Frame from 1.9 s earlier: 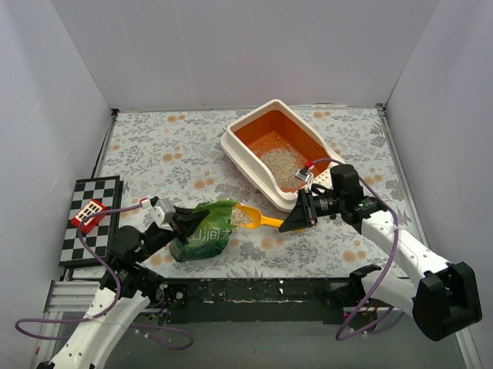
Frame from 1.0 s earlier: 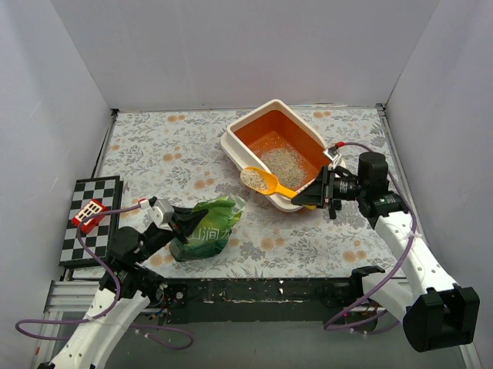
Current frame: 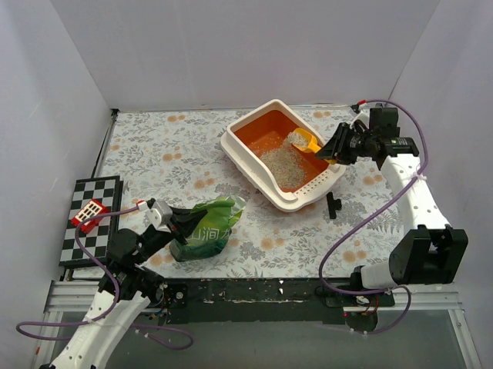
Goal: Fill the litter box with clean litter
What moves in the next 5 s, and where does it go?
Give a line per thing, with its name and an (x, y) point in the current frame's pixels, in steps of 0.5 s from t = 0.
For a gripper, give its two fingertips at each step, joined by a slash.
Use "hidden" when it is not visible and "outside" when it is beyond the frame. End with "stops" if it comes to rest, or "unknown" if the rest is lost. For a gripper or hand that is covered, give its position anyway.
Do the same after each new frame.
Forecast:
yellow scoop: (312, 145) hidden hidden (294, 155) (266, 185) (278, 205) (285, 218) (279, 219) (276, 220) (277, 228) (277, 227)
robot's right gripper: (316, 155)/(320, 157) (306, 169)/(313, 167) (317, 168)/(323, 166) (301, 169)/(307, 167) (284, 197)/(288, 193) (292, 207)/(297, 205) (301, 244)/(306, 243) (291, 240)/(295, 240) (283, 232)/(292, 232) (288, 219)/(301, 218) (290, 205)/(304, 205)

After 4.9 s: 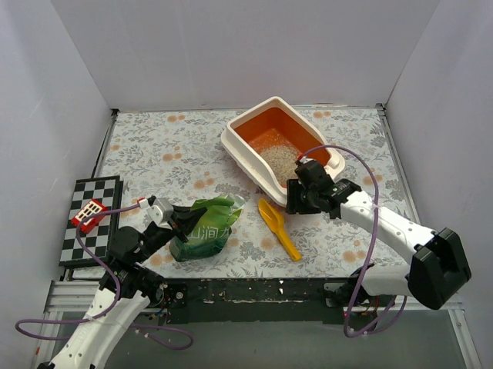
yellow scoop: (277, 227) (278, 229) (279, 231) (286, 232) (314, 238) (308, 235) (293, 233) (289, 232) (293, 232) (301, 234) (306, 235)
green litter bag: (206, 229) (218, 221) (231, 212) (257, 205) (255, 215) stops
orange and white litter box: (281, 151) (281, 142) (282, 133) (282, 128) stops
robot's left gripper: (205, 206)/(207, 207) (208, 207)/(210, 209) (237, 196)/(238, 198) (255, 186)/(255, 187) (242, 201)/(242, 203) (236, 205)/(237, 207) (235, 205)/(236, 207) (236, 204)/(236, 206) (241, 188)/(242, 190) (243, 201)/(245, 203) (243, 207)/(244, 207)
robot's right gripper: (288, 209)/(302, 209) (306, 174)/(319, 177) (314, 165)/(328, 165) (316, 184)/(330, 181) (299, 201)/(311, 191) (292, 216)/(297, 196) (290, 217)/(293, 198) (288, 208)/(290, 201) (290, 203)/(290, 203) (289, 213)/(289, 213) (289, 213)/(291, 210)

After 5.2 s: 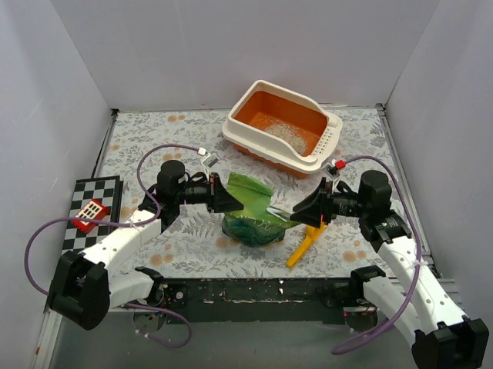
green litter bag: (253, 214) (253, 213) (252, 212) (251, 211) (251, 211) (250, 214) (250, 219) (251, 225) (250, 223) stops
robot's left gripper: (243, 206)/(244, 206) (240, 204)/(240, 204) (237, 203)/(237, 203) (235, 203)/(236, 203) (235, 202)/(235, 203) (233, 207)/(234, 207) (232, 223)/(232, 223) (232, 228)/(233, 228) (233, 223)/(233, 222) stops
robot's right gripper: (290, 215)/(292, 208) (290, 223)/(293, 209) (287, 214)/(290, 200) (281, 216)/(283, 203) (277, 210)/(278, 205) (276, 213)/(276, 213) (278, 228)/(278, 228) (279, 228)/(282, 228) (269, 215)/(272, 207) (258, 241)/(259, 228) (260, 236)/(262, 223)

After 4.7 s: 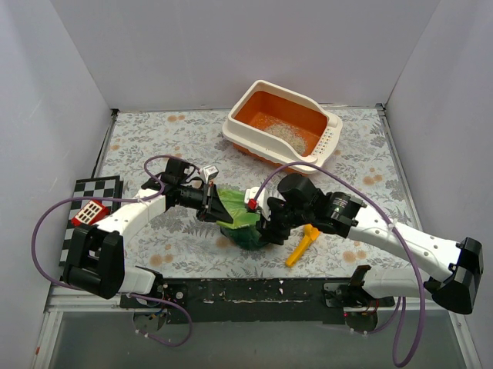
green litter bag: (248, 220) (248, 220) (249, 220) (249, 221) (253, 223) (257, 226) (257, 226) (258, 227) (257, 227) (253, 227) (252, 227)
robot's left gripper: (233, 222)/(233, 221) (232, 221)/(233, 221) (232, 221)/(233, 221) (233, 221)/(233, 221) (228, 184)/(233, 184) (250, 208)/(255, 217) (246, 211)/(254, 227) (253, 215)/(259, 229) (250, 218)/(251, 220) (245, 219)/(246, 221) (244, 220)/(245, 222)
robot's right gripper: (258, 239)/(260, 226) (260, 235)/(262, 222) (259, 231)/(261, 218) (261, 231)/(261, 230) (271, 225)/(271, 225) (273, 226)/(273, 226) (274, 225)/(274, 225) (274, 225)/(274, 225) (274, 216)/(280, 200) (288, 219)/(291, 195) (282, 223)/(280, 201)

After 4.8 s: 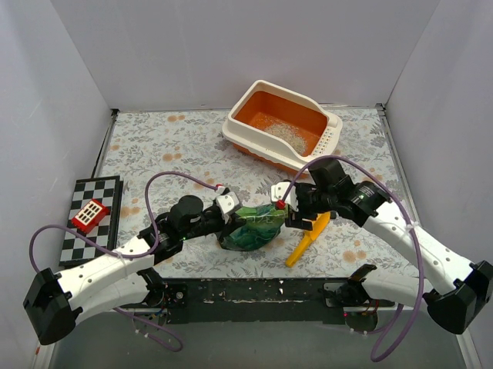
black bag clip: (333, 205) (333, 205) (333, 205) (333, 205) (333, 205) (333, 205) (333, 205) (333, 205) (334, 203) (344, 173) (313, 156)
robot's left gripper: (244, 220)/(245, 222) (243, 221)/(244, 223) (241, 215)/(242, 217) (239, 217)/(240, 219) (239, 217)/(240, 219) (240, 219)/(241, 220) (240, 219)/(241, 221) (240, 219)/(241, 220) (239, 219)/(241, 221) (239, 207)/(245, 216) (267, 161)/(277, 169)
robot's right gripper: (286, 223)/(285, 201) (276, 220)/(276, 218) (278, 208)/(278, 208) (283, 202)/(284, 199) (335, 181)/(342, 180) (339, 199)/(349, 203) (337, 200)/(345, 203) (336, 201)/(341, 203) (336, 201)/(336, 201) (349, 173)/(349, 173) (319, 154)/(319, 154)

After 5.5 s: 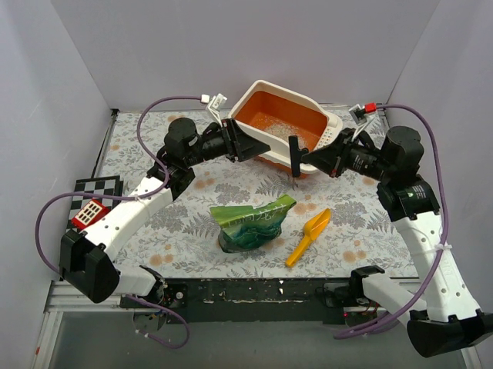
black bag clip: (296, 156) (284, 161) (275, 165) (266, 169) (263, 174) (265, 175) (281, 165) (286, 172) (285, 177) (275, 192) (270, 194)
robot's left gripper: (265, 146)/(270, 146) (267, 147)/(270, 148) (264, 149)/(265, 149) (262, 152)/(262, 152) (259, 161)/(259, 161) (258, 161)/(258, 162) (244, 187)/(248, 195) (238, 206)/(243, 213) (241, 214)/(247, 224) (240, 216)/(241, 217) (239, 216)/(240, 217)
robot's right gripper: (303, 155)/(303, 155) (279, 161)/(279, 161) (275, 162)/(275, 162) (277, 165)/(284, 154) (270, 175)/(274, 166) (266, 173)/(266, 173) (289, 157)/(289, 157) (293, 172)/(293, 172) (289, 174)/(289, 174) (279, 188)/(279, 188) (273, 191)/(273, 191)

